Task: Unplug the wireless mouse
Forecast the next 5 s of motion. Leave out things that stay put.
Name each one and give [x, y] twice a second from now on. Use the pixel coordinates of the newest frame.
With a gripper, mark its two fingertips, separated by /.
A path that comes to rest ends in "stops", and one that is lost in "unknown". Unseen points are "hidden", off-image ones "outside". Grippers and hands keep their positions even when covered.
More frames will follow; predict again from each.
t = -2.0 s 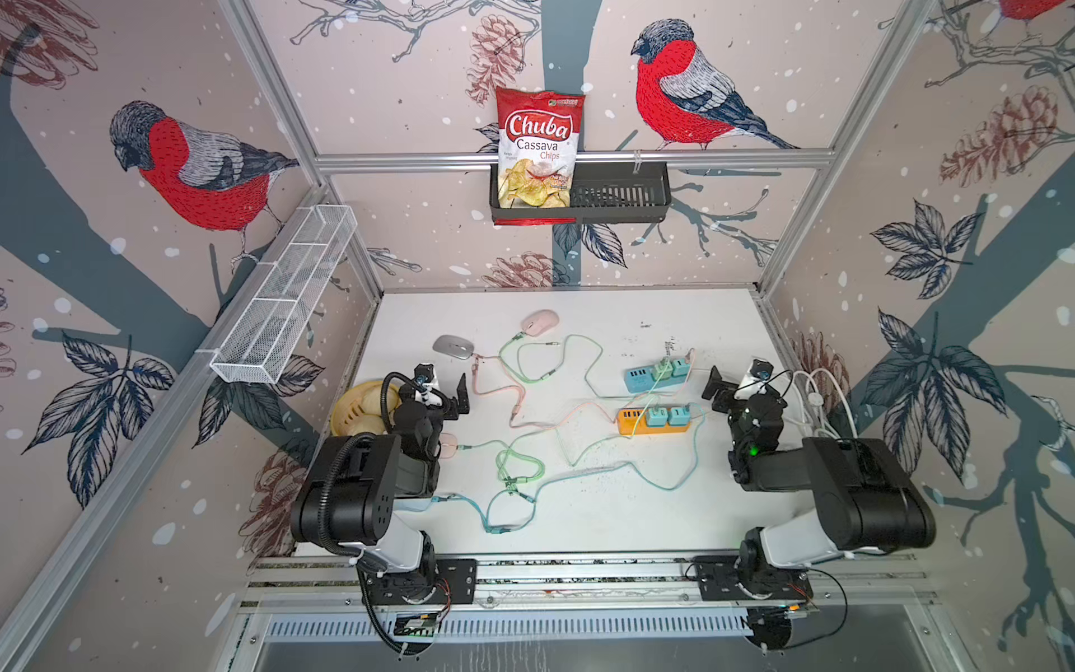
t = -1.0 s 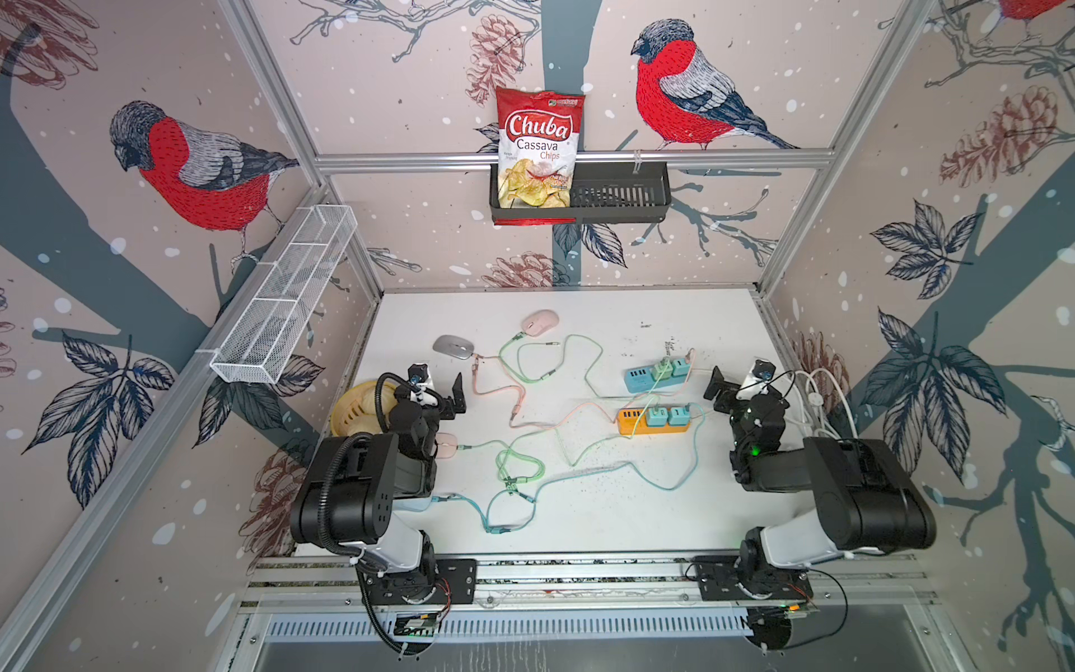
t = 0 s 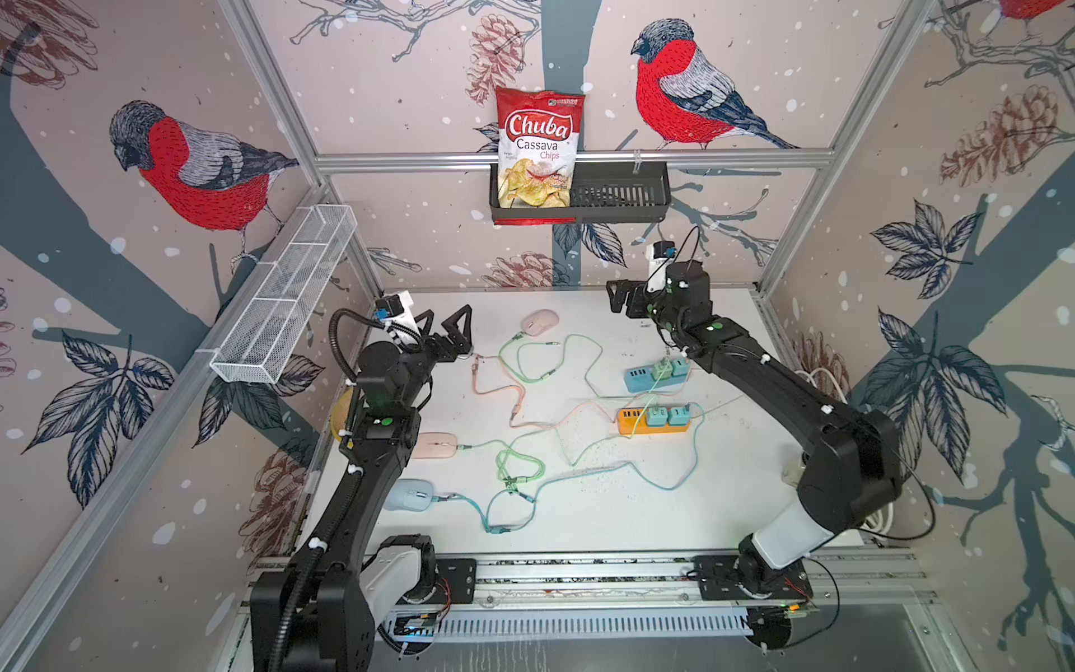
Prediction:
light blue mouse: [408, 494] [408, 494] [408, 494] [417, 494] [465, 493] [519, 489] [520, 490] [523, 490] [532, 473] [565, 417] [573, 411]
teal charging cable: [571, 480] [571, 480] [571, 480] [575, 482] [598, 491] [625, 499] [628, 499] [629, 499] [638, 497] [658, 488] [662, 485]
robot's left gripper: [430, 311]/[466, 307] [383, 338]/[416, 320] [355, 342]/[390, 318] [362, 346]/[396, 323] [383, 350]/[417, 331] [430, 363]/[454, 347] [442, 372]/[462, 356] [446, 371]/[466, 356] [454, 378]/[470, 365] [557, 392]/[559, 385] [562, 391]/[573, 385]
robot's right gripper: [607, 284]/[643, 285] [494, 416]/[512, 393] [459, 509]/[469, 487] [458, 510]/[461, 504] [525, 504]/[526, 503] [578, 507]/[587, 490] [518, 501]/[533, 456] [528, 515]/[536, 483] [534, 494]/[543, 468] [572, 435]/[588, 413] [582, 433]/[599, 411]

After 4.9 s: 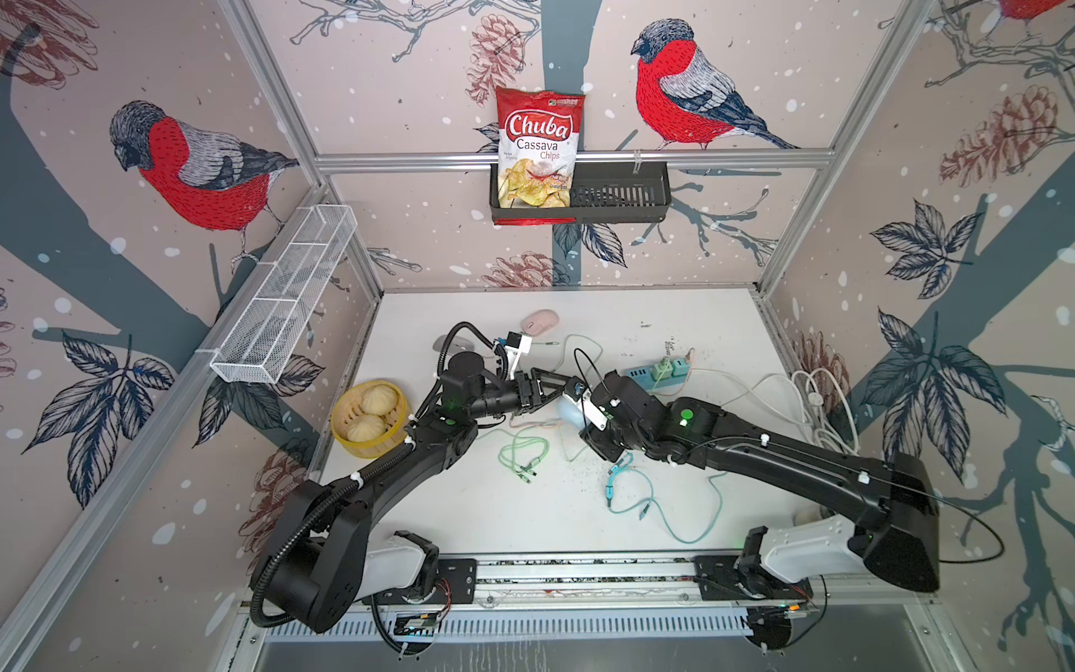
light blue mouse: [574, 412] [569, 409] [560, 405] [551, 399] [532, 388] [536, 388] [537, 390] [533, 388] [532, 469] [531, 505] [530, 505]
teal charging cable: [662, 486] [661, 482] [657, 475] [652, 463] [632, 444] [639, 450] [637, 450] [648, 460] stops
robot's left gripper: [564, 389]/[572, 382] [561, 403]/[571, 397] [567, 411]/[575, 406] [569, 410]/[575, 407] [528, 383]/[531, 377] [533, 382]/[531, 375] [534, 384]/[532, 377] [531, 380]/[532, 374] [534, 478]/[540, 472] [531, 510]/[539, 502] [525, 508]/[538, 497]
robot's right gripper: [583, 433]/[599, 411] [579, 429]/[595, 407] [569, 427]/[585, 405] [565, 431]/[581, 408] [586, 412]/[605, 392] [562, 410]/[572, 396] [566, 409]/[568, 407] [594, 410]/[596, 408] [602, 395]/[604, 393] stops

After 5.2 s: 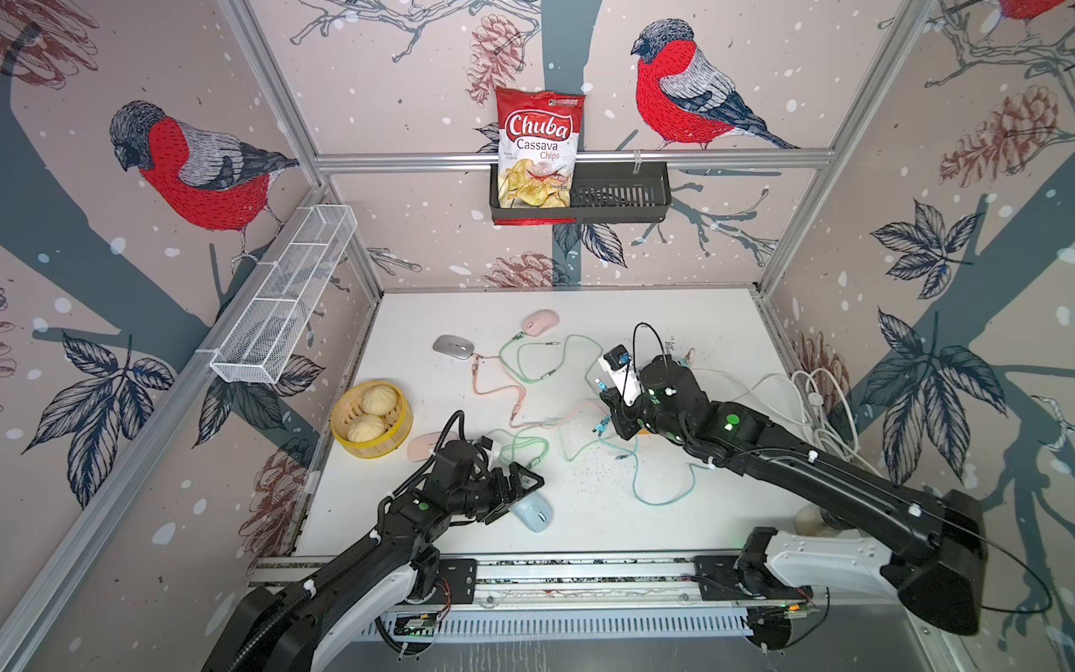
robot's left gripper: [518, 502]/[542, 483] [492, 482]/[524, 458] [522, 396]/[551, 388] [547, 367]/[574, 369] [610, 400]/[625, 406] [610, 400]/[630, 415] [632, 402]/[629, 433] [642, 413]/[637, 440] [634, 400]/[633, 430] [631, 393]/[632, 425] [630, 391]/[631, 422]
robot's right gripper: [601, 396]/[603, 394] [597, 398]/[598, 397] [577, 452]/[587, 441] [680, 347]/[715, 360] [689, 393]/[709, 409] [686, 403]/[709, 418] [690, 387]/[713, 398] stops

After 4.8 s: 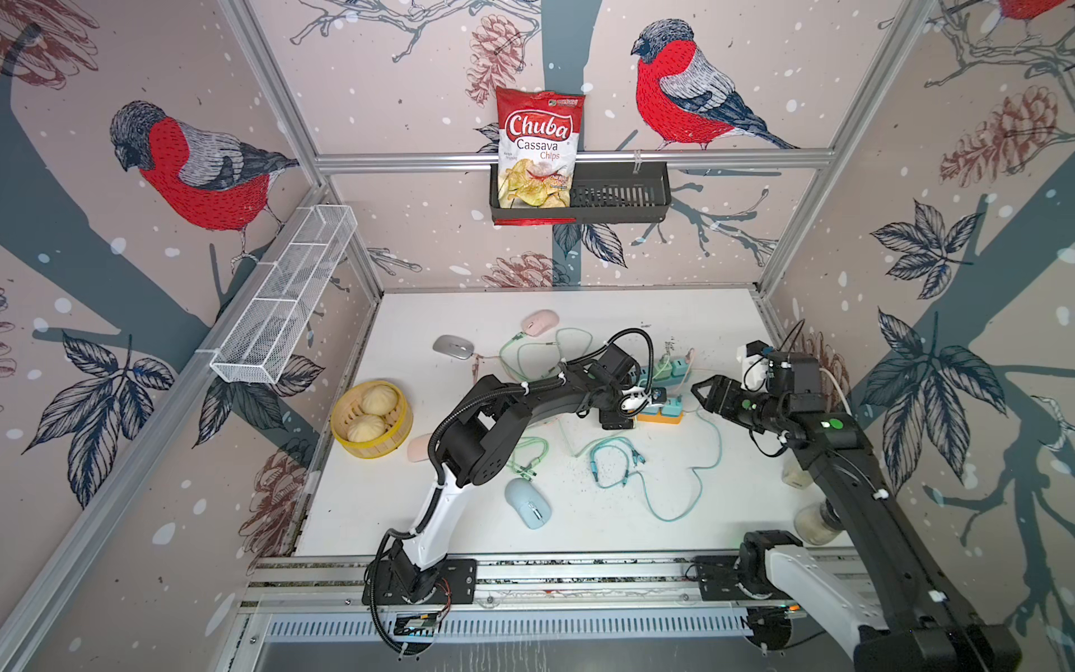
orange power strip: [650, 410] [644, 410] [630, 410] [626, 418] [625, 420] [625, 420] [625, 429] stops
robot's left gripper: [630, 392]/[631, 424] [630, 401]/[629, 416] [611, 397]/[609, 417] [605, 404]/[601, 423] [606, 405]/[601, 425] [605, 405]/[601, 425] [605, 412]/[597, 431] [611, 409]/[600, 426] stops
robot's right gripper: [693, 388]/[716, 399] [687, 396]/[710, 406] [669, 392]/[696, 395] [643, 420]/[665, 411] [635, 431]/[656, 420] [642, 424]/[653, 418] [628, 443]/[649, 431] [613, 448]/[640, 430] [625, 438]/[646, 426] [616, 434]/[634, 424] [622, 439]/[640, 432]

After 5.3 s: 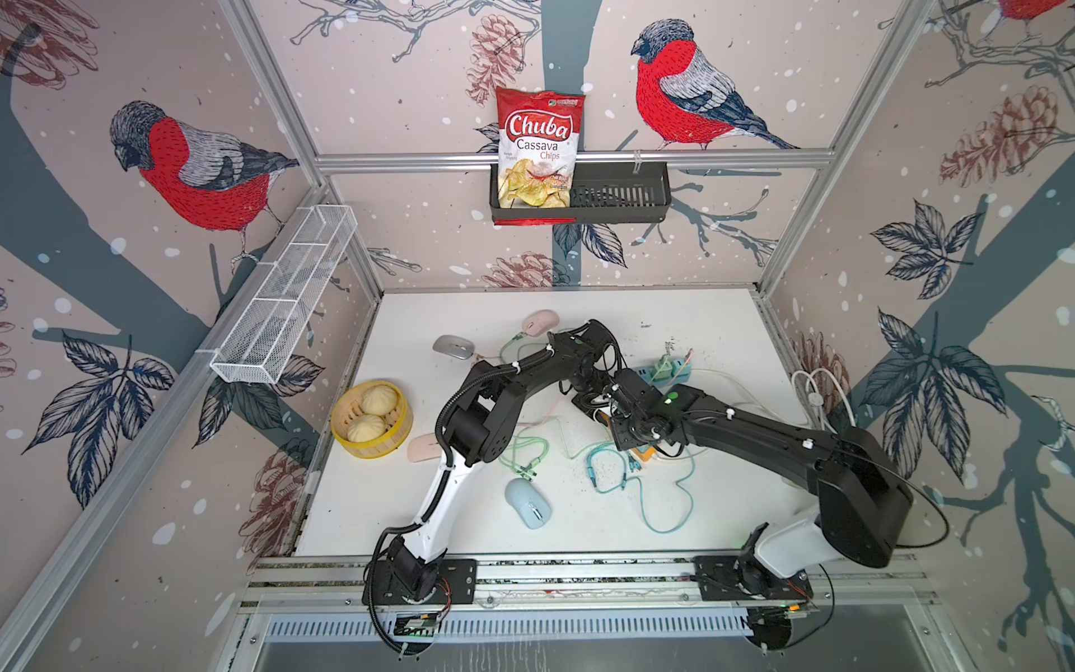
teal charging cable: [637, 475] [637, 475] [637, 475] [637, 475] [637, 475] [637, 477] [641, 467] [645, 458] [647, 457] [645, 456] [639, 450]
orange power strip: [625, 437] [625, 437] [624, 436] [623, 435] [623, 435] [627, 436] [650, 427] [665, 420] stops
teal USB charger: hidden hidden hidden [638, 438] [637, 436] [642, 437] [667, 427] [685, 419] [685, 417] [677, 412] [652, 400]
robot's left gripper: [619, 412]/[605, 426] [619, 412]/[605, 427] [620, 411]/[605, 426] [620, 412]/[606, 427] [620, 412]/[606, 427] [622, 417]/[607, 432] [632, 413]/[623, 430] [645, 397]/[636, 429] [632, 381]/[623, 418] [627, 359]/[619, 399] [621, 309]/[639, 354]
robot's right gripper: [619, 436]/[644, 428] [622, 447]/[664, 434] [625, 455]/[666, 449] [640, 443]/[667, 441] [630, 445]/[650, 441] [636, 438]/[648, 435] [664, 408]/[676, 407] [686, 390]/[699, 390] [683, 390]/[696, 389] [679, 388]/[692, 388] [661, 389]/[673, 387]

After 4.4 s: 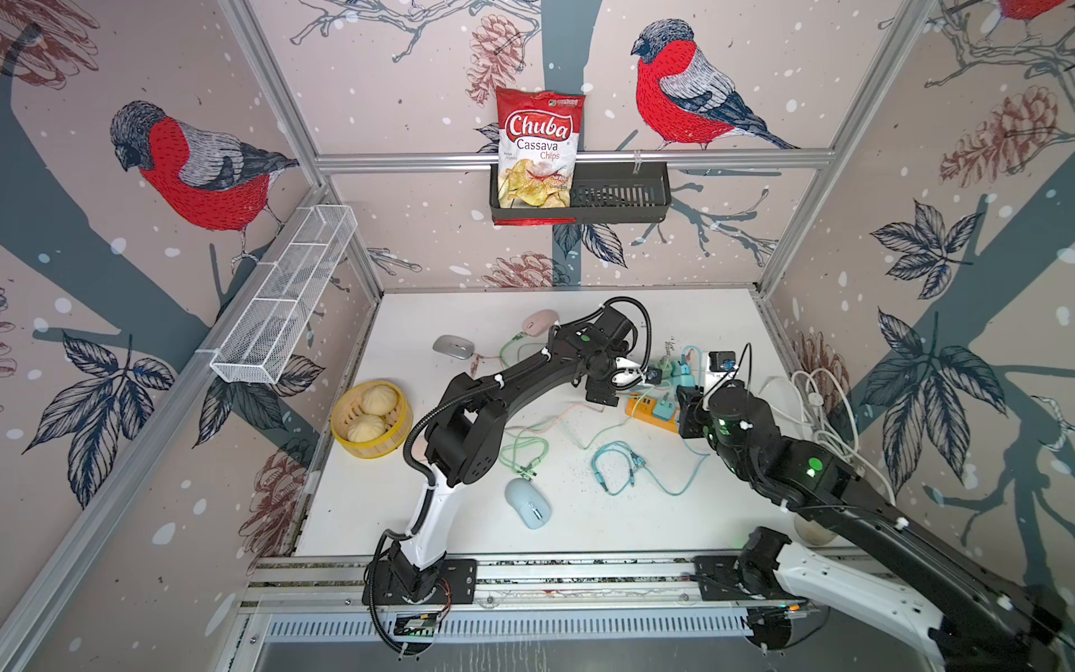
teal charging cable: [647, 457] [640, 452] [634, 446] [628, 441] [628, 441] [628, 444] stops
teal USB charger: [682, 415] [657, 402] [633, 390] [613, 376] [612, 376] [610, 380] [604, 395] [607, 395] [610, 395] stops
robot's left gripper: [622, 360]/[614, 399] [630, 317]/[639, 361] [603, 358]/[610, 375] [602, 379]/[607, 400] [612, 383]/[612, 392] [614, 371]/[616, 384] [599, 398]/[605, 410] stops
robot's right gripper: [679, 389]/[692, 388] [669, 389]/[681, 387] [623, 400]/[631, 393] [616, 384]/[621, 375] [611, 395]/[614, 385] [622, 387]/[639, 362] [624, 391]/[630, 384] [614, 398]/[619, 394] [618, 384]/[619, 383] [617, 382]/[630, 378] [615, 390]/[623, 388]

